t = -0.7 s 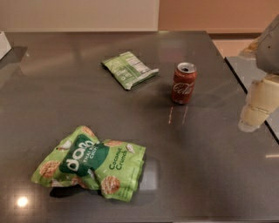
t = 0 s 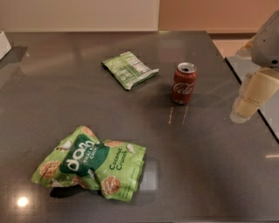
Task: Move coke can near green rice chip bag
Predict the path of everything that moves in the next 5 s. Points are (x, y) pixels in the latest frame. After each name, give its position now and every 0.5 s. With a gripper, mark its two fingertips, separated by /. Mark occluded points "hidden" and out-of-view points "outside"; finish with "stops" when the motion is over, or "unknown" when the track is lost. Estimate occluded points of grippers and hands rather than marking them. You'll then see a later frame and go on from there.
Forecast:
red coke can: (184, 83) (184, 83) (184, 83) (184, 83) (184, 83) (183, 84) (179, 84) (174, 84) (160, 90) (144, 101) (134, 112)
robot gripper: (237, 119)/(238, 55) (219, 106)/(228, 54) (203, 100)/(216, 54) (189, 97)/(203, 55) (181, 96)/(194, 57) (178, 89)/(184, 68) (173, 86)/(178, 70) (169, 85)/(172, 68) (156, 92)/(158, 73) (141, 103)/(141, 80) (131, 115)/(130, 90)

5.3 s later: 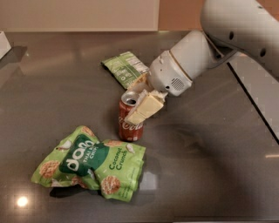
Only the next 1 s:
robot gripper: (127, 121)/(127, 94) (129, 129)/(126, 93) (138, 141)/(127, 83)

